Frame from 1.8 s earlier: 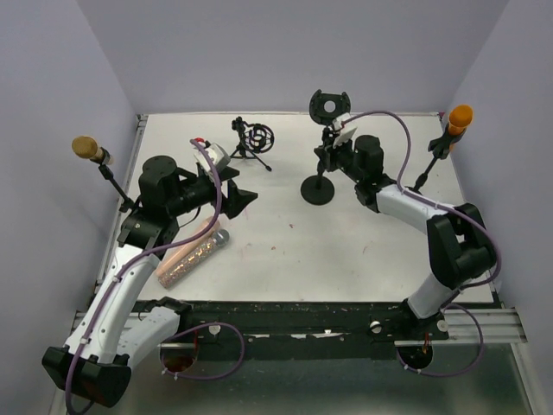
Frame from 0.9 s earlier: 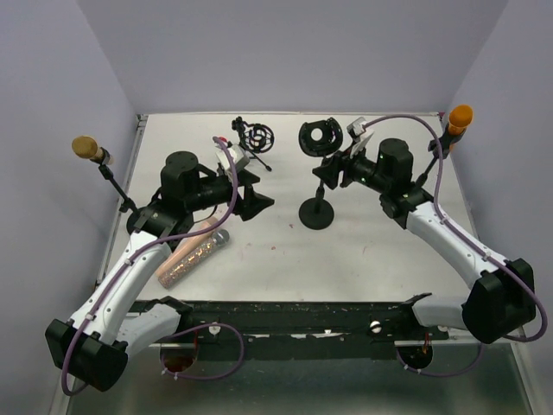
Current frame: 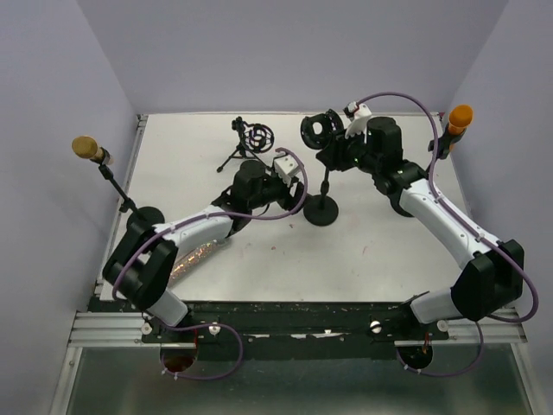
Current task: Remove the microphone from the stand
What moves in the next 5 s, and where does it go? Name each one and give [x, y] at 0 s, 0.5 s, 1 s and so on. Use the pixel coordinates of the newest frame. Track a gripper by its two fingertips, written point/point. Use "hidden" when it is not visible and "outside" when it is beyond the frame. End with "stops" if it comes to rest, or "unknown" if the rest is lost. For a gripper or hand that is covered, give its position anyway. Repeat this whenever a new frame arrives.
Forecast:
black stand with ring shock mount: [321, 168] [322, 164] [321, 163] [317, 163] [302, 167] [293, 176] [292, 179] [289, 176] [286, 178] stops
robot's left gripper: [299, 180]/[313, 196] [319, 166]/[331, 179] [319, 177]/[327, 184] [312, 182]/[316, 185] [289, 182]/[293, 185] [287, 195]/[296, 207] [296, 203]/[297, 205] [278, 193]/[288, 198] [274, 194]/[283, 205] [289, 200]/[289, 200] [278, 191]/[279, 192]
robot's right gripper: [319, 153]/[329, 150] [317, 145]/[328, 144] [317, 143]/[328, 143] [314, 142]/[323, 144] [306, 143]/[314, 149] [297, 158]/[302, 158] [296, 160]/[301, 159] [295, 153]/[301, 155] [292, 161]/[297, 160] [292, 158]/[297, 157] [292, 143]/[298, 149]

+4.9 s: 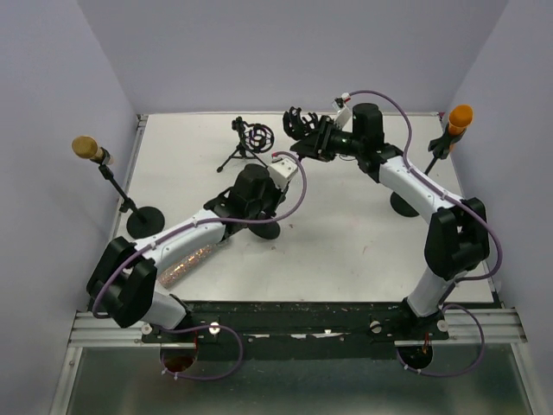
black stand with ring shock mount: [284, 174] [285, 181] [284, 185] [283, 182] [282, 178] [283, 181] [285, 174] [287, 168] [286, 166] stops
robot's left gripper: [281, 195]/[282, 196] [269, 185]/[282, 195] [285, 201]/[292, 215] [288, 195]/[292, 200] [280, 191]/[288, 198] [282, 198]/[287, 210] [285, 200]/[287, 204] [282, 182]/[287, 184] [271, 172]/[285, 182] [288, 194]/[291, 198] [289, 182]/[290, 182]
robot's right gripper: [292, 147]/[298, 151] [293, 153]/[299, 157] [290, 165]/[293, 164] [289, 155]/[293, 156] [287, 154]/[291, 156] [289, 165]/[292, 164] [289, 163]/[291, 162] [289, 142]/[294, 145] [290, 147]/[296, 150] [286, 156]/[290, 155] [281, 143]/[288, 142]

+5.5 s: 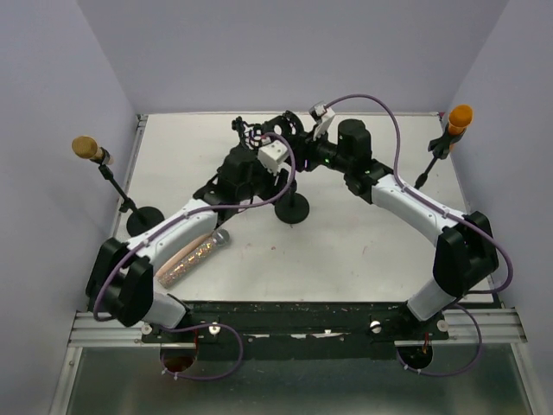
black stand with ring shock mount: [289, 167] [286, 173] [291, 179] [300, 169] [304, 151] [302, 132] stops
robot's left gripper: [277, 178]/[290, 188] [275, 100]/[289, 115] [283, 141]/[292, 150] [284, 151]/[296, 161] [258, 130]/[278, 145] [252, 150]/[271, 164] [255, 146]/[273, 161] [272, 140]/[288, 153] [280, 142]/[295, 154] [279, 146]/[294, 159] [279, 149]/[294, 161]
robot's right gripper: [281, 156]/[289, 151] [280, 165]/[286, 158] [283, 176]/[289, 169] [287, 184]/[294, 177] [299, 143]/[307, 139] [294, 129]/[308, 124] [310, 141]/[330, 126] [373, 174]/[399, 154] [422, 115]/[465, 107] [468, 102]/[513, 101] [440, 122]/[472, 118]

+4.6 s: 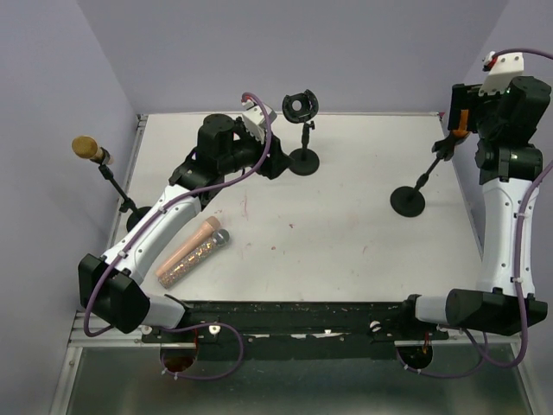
orange microphone: [460, 126] [455, 130] [410, 131] [334, 144] [312, 149] [311, 150] [311, 150] [311, 149] [310, 148] [314, 151] [303, 152]
black stand with microphone clip: [423, 177] [423, 177] [379, 186] [320, 200] [307, 198] [307, 197] [307, 197] [309, 195] [310, 194] [311, 194] [306, 201]
robot's left gripper: [279, 148]/[294, 160] [279, 149]/[294, 161] [282, 148]/[297, 160] [290, 148]/[301, 169] [289, 149]/[297, 174] [305, 135]/[311, 160] [327, 143]/[329, 159] [312, 136]/[320, 150] [318, 137]/[326, 162] [330, 141]/[331, 155] [319, 139]/[320, 153]
robot's right gripper: [459, 107]/[503, 104] [440, 122]/[465, 118] [403, 126]/[419, 119] [321, 149]/[324, 133] [306, 162]/[306, 135] [316, 162]/[323, 129] [324, 181]/[335, 153] [321, 183]/[333, 156] [320, 184]/[331, 158] [323, 190]/[335, 164] [316, 189]/[322, 161]

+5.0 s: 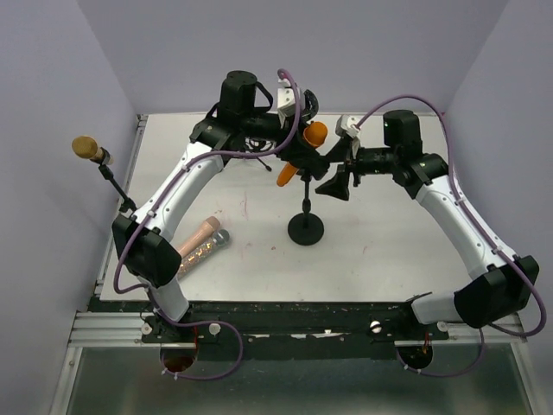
orange microphone: [303, 152] [294, 157] [294, 155] [294, 155] [297, 155] [298, 154] [300, 114] [237, 137] [186, 213] [187, 220] [189, 224]
robot's left gripper: [319, 139]/[320, 153] [306, 143]/[309, 158] [307, 140]/[311, 154] [308, 140]/[312, 154] [310, 140]/[314, 155] [312, 139]/[317, 154] [307, 91]/[314, 110] [244, 114]/[256, 129] [194, 192]/[205, 200] [191, 205]/[202, 212] [194, 210]/[206, 217]
robot's right gripper: [316, 189]/[321, 161] [306, 186]/[308, 157] [303, 184]/[306, 159] [303, 180]/[305, 163] [304, 183]/[307, 161] [305, 176]/[307, 166] [305, 176]/[307, 164] [311, 173]/[317, 147] [316, 175]/[326, 150] [315, 175]/[325, 150] [310, 174]/[318, 148]

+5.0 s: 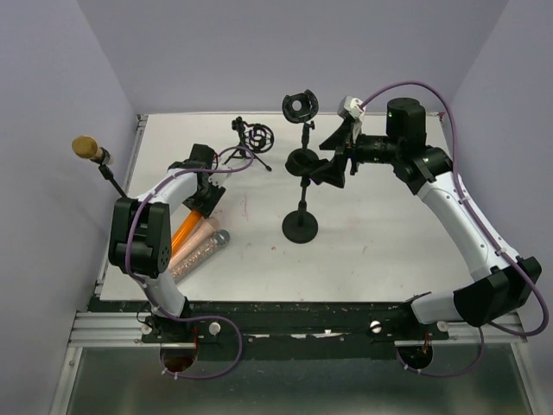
black stand with microphone clip: [302, 202] [302, 202] [301, 198] [301, 196] [301, 194] [301, 192] [299, 192] [291, 192] [282, 190] [282, 191] [285, 187]
robot's left gripper: [194, 210]/[205, 217] [194, 210]/[207, 217] [253, 194]/[262, 208] [309, 202]/[314, 213] [302, 197]/[308, 207] [296, 193]/[304, 204] [304, 197]/[307, 201] [292, 201]/[294, 206] [273, 190]/[283, 205] [288, 193]/[290, 199] [285, 191]/[288, 195]
robot's right gripper: [310, 174]/[319, 148] [303, 176]/[309, 152] [303, 168]/[313, 151] [304, 168]/[314, 156] [299, 167]/[309, 156] [299, 167]/[309, 157] [300, 166]/[312, 153] [293, 165]/[301, 156] [293, 162]/[304, 157] [295, 164]/[304, 157] [299, 156]/[309, 155]

